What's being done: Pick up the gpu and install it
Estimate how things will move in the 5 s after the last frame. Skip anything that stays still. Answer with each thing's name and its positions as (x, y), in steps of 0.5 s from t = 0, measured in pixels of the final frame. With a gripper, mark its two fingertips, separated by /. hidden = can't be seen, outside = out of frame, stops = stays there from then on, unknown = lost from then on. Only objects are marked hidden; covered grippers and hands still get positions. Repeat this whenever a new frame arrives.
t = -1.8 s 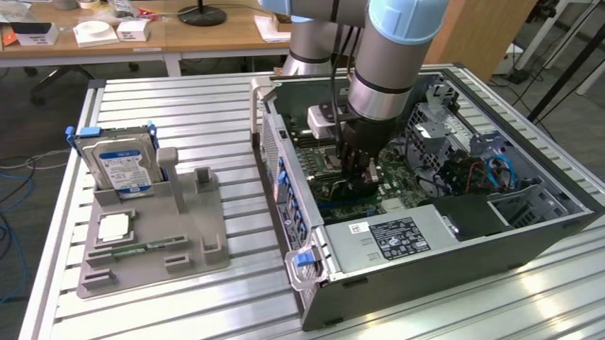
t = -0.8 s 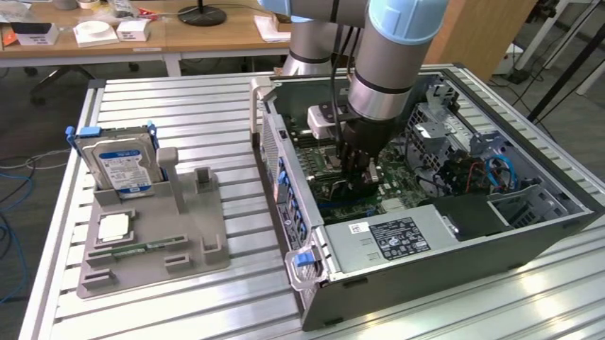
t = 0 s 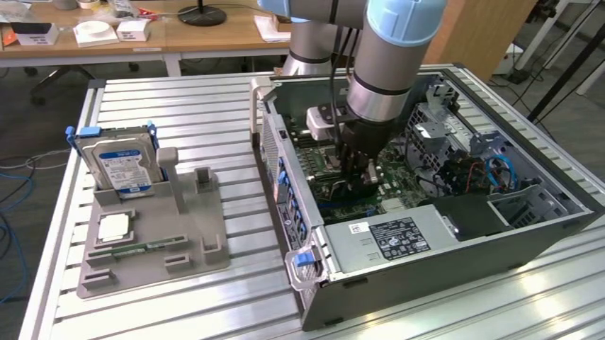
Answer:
gripper: (343, 187)/(347, 194) (342, 187)/(346, 194) (342, 187)/(346, 194) (342, 188)/(345, 196) (341, 189)/(345, 197) (341, 189)/(344, 197) (341, 189)/(344, 197) (340, 185)/(346, 200) (338, 181)/(348, 203) (340, 175)/(351, 198) (342, 167)/(353, 191)

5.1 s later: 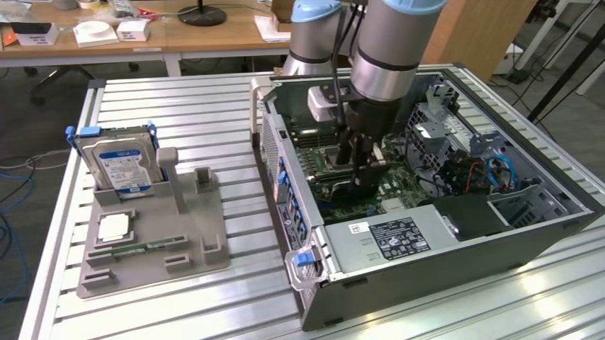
gripper: (342, 166)/(354, 190) (343, 162)/(355, 186) (345, 166)/(353, 183) (347, 171)/(350, 179) (348, 174)/(349, 175) (348, 175)/(349, 175) (348, 175)/(349, 175) (348, 175)/(349, 175) (347, 178)/(347, 178) (346, 181)/(346, 181) (345, 183)/(345, 184)

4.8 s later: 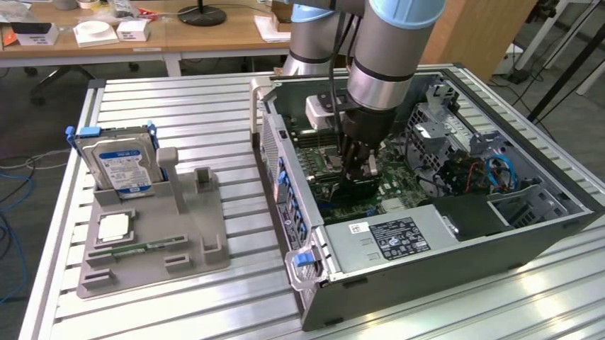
gripper: (345, 183)/(345, 183) (345, 183)/(345, 184) (345, 183)/(345, 184) (346, 184)/(346, 184) (345, 185)/(345, 185) (347, 178)/(347, 179) (343, 177)/(343, 177) (337, 176)/(337, 176) (333, 173)/(333, 173) (327, 172)/(327, 172) (321, 172)/(321, 172)

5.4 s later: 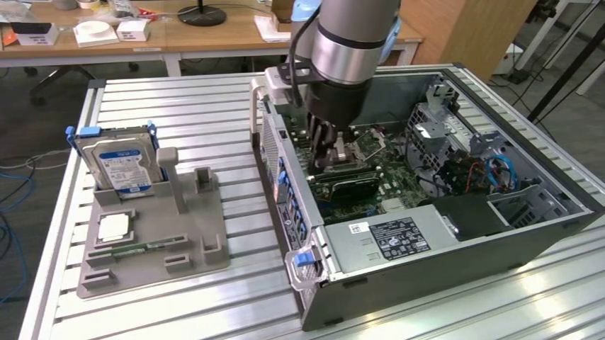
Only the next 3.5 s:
gripper: (316, 172)/(316, 173) (310, 173)/(310, 173) (306, 174)/(306, 174) (303, 174)/(303, 175) (302, 177)/(302, 178) (302, 177)/(302, 178) (304, 172)/(305, 173) (313, 171)/(314, 171)

